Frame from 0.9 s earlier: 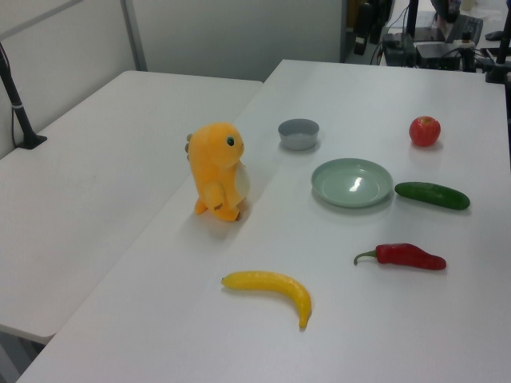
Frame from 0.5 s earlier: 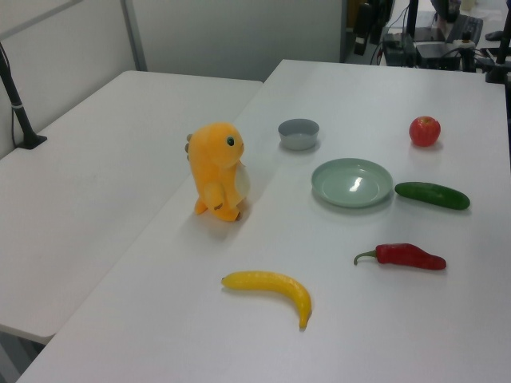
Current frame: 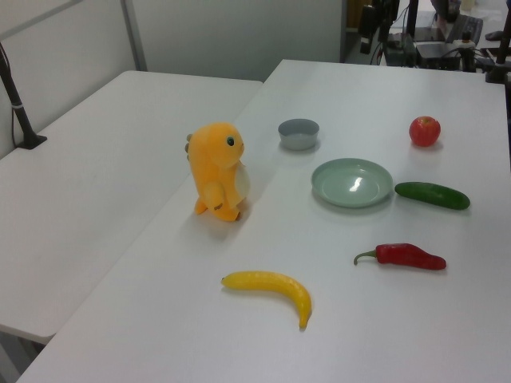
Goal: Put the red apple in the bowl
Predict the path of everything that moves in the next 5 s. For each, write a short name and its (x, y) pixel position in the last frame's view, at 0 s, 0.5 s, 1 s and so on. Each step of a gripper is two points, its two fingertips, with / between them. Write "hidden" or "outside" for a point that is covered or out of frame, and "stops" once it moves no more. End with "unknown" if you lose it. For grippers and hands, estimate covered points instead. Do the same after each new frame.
red apple: (425, 132) (425, 132) (425, 132) (425, 132) (425, 132) (425, 132) (425, 132) (423, 132) (412, 125) (372, 112) (338, 111)
gripper: (382, 43)/(365, 54) (421, 49)/(408, 61) (441, 67)/(427, 80) (444, 88)/(427, 96) (440, 105)/(416, 106) (436, 117)/(411, 117) (437, 125)/(413, 129) (433, 128)/(414, 132) (427, 119)/(407, 123) (376, 110)/(356, 112) (344, 101)/(324, 101)

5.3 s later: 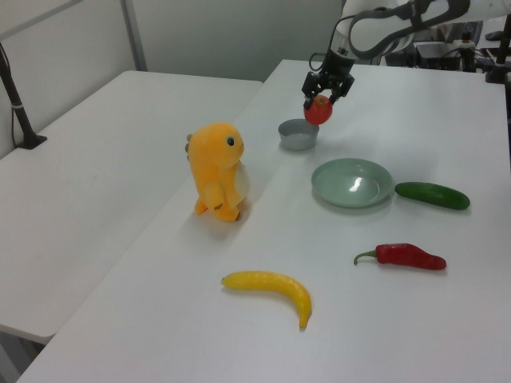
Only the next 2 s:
red apple: (318, 110) (303, 114) (295, 127) stops
gripper: (329, 108)/(308, 108) (312, 113)/(293, 112) (308, 117)/(285, 117) (307, 105)/(284, 105) (357, 69)/(337, 78)

